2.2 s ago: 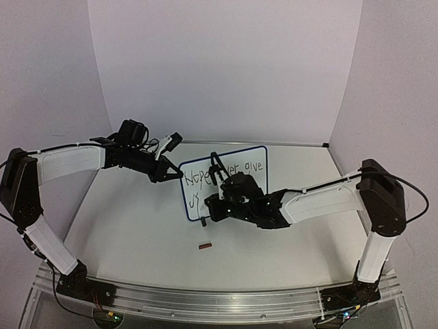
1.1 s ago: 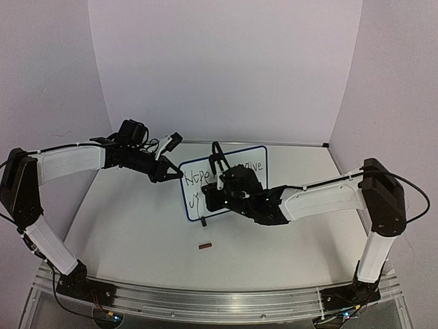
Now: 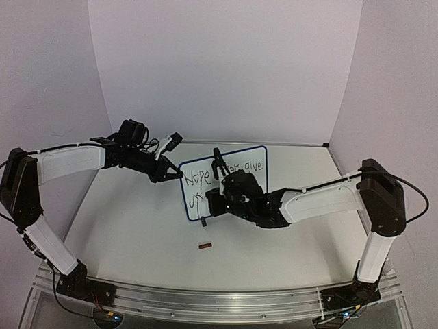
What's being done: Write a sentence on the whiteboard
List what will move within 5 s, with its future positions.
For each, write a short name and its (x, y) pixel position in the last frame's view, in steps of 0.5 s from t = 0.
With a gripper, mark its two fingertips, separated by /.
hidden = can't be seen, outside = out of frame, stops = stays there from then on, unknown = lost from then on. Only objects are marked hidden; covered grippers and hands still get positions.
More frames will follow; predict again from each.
white marker pen: (207, 196) (205, 196) (203, 196) (205, 197) (209, 197) (211, 194) (214, 193) (217, 196) (218, 199) (220, 200) (230, 196)
right gripper: (205, 193)/(207, 196) (203, 193)/(204, 196) (201, 193)/(203, 196) (204, 193)/(205, 196) (208, 193)/(209, 197) (210, 191)/(211, 194) (212, 190)/(214, 193) (215, 193)/(217, 196) (216, 196)/(217, 199) (218, 196)/(220, 199) (229, 191)/(230, 195)

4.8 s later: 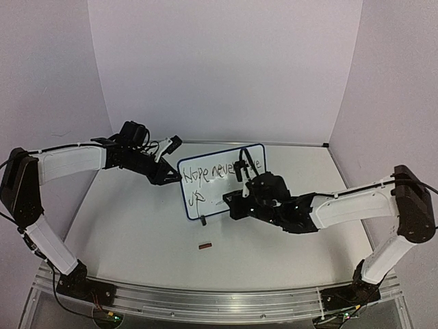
white marker pen: (224, 200) (239, 190) (252, 188) (259, 190) (264, 191) (265, 191) (264, 192) (259, 199) (245, 215) (241, 216) (238, 218)
red marker cap: (205, 246) (205, 246) (205, 246) (205, 246) (205, 246) (205, 246) (206, 246) (208, 247) (214, 236) (215, 235) (217, 234)
left gripper: (179, 174)/(181, 179) (170, 169)/(173, 175) (180, 207)/(184, 213) (193, 232)/(196, 237) (204, 240)/(206, 244) (206, 242)/(208, 247) (205, 246)/(207, 250) (207, 246)/(207, 249) (212, 236)/(212, 240) (213, 236)/(213, 239) (215, 235)/(215, 238)
right gripper: (222, 196)/(224, 199) (239, 185)/(240, 188) (253, 182)/(253, 186) (260, 184)/(261, 187) (264, 185)/(265, 188) (265, 185)/(266, 188) (264, 186)/(265, 189) (259, 192)/(260, 196) (242, 208)/(244, 211) (240, 209)/(242, 212) (237, 210)/(240, 213)

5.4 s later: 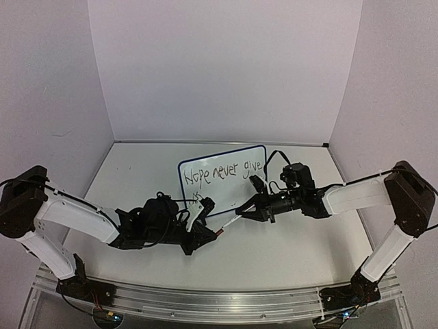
right gripper: (235, 211)/(238, 215) (235, 211)/(238, 215) (235, 211)/(238, 215) (235, 211)/(238, 215) (235, 211)/(238, 215) (235, 211)/(238, 215) (235, 212)/(238, 216) (234, 214)/(237, 217) (231, 216)/(235, 220) (228, 218)/(232, 222) (227, 219)/(231, 222)

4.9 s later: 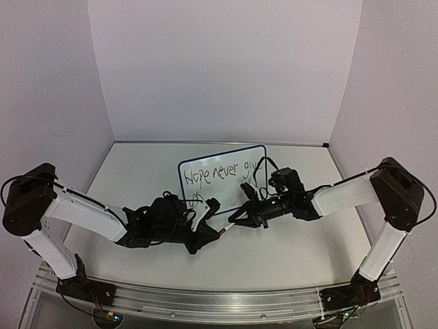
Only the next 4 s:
white marker pen: (232, 223) (228, 226) (226, 227) (225, 226) (225, 226) (211, 219) (169, 205) (152, 208) (145, 209)
red marker cap: (221, 232) (216, 234) hidden hidden hidden hidden hidden (142, 221) (142, 221)
left gripper: (220, 234)/(220, 237) (219, 227)/(224, 234) (220, 224)/(226, 233) (220, 225)/(226, 233) (221, 229)/(224, 234) (207, 226)/(209, 230) (167, 213)/(169, 217) (151, 209)/(153, 213) (146, 204)/(149, 210)
right gripper: (228, 219)/(231, 222) (223, 223)/(227, 226) (221, 223)/(224, 227) (220, 222)/(223, 226) (221, 219)/(226, 225) (236, 204)/(247, 215) (279, 184)/(296, 197) (296, 180)/(306, 192) (306, 177)/(311, 188)

